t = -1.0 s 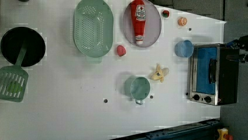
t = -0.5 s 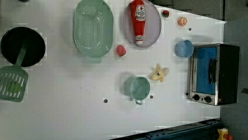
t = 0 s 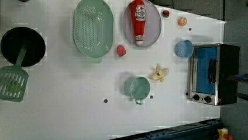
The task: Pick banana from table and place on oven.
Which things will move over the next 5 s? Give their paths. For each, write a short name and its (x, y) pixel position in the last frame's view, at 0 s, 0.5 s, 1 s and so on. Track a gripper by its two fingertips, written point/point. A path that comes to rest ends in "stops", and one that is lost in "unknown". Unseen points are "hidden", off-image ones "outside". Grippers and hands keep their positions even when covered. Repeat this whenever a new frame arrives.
plush peeled banana: (159, 74) (159, 74) (159, 74) (160, 74) (160, 74) (162, 68) (180, 65) (210, 62) (240, 58) (243, 66) (243, 70)
black robot gripper: (227, 78)/(235, 95) (184, 70)/(194, 84) (173, 73)/(182, 84) (162, 76)/(170, 85) (151, 79)/(158, 85) (155, 72)/(159, 76) (173, 70)/(177, 75) (203, 66)/(208, 72) (234, 63)/(239, 69) (237, 70)/(242, 76) (238, 75)/(243, 79)

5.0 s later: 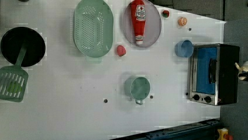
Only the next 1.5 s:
plush peeled banana: (243, 70) (237, 72) (233, 73) (233, 73)
black robot gripper: (238, 75)/(243, 80) (234, 74)/(240, 81) (237, 68)/(243, 79) (245, 66)/(247, 79)

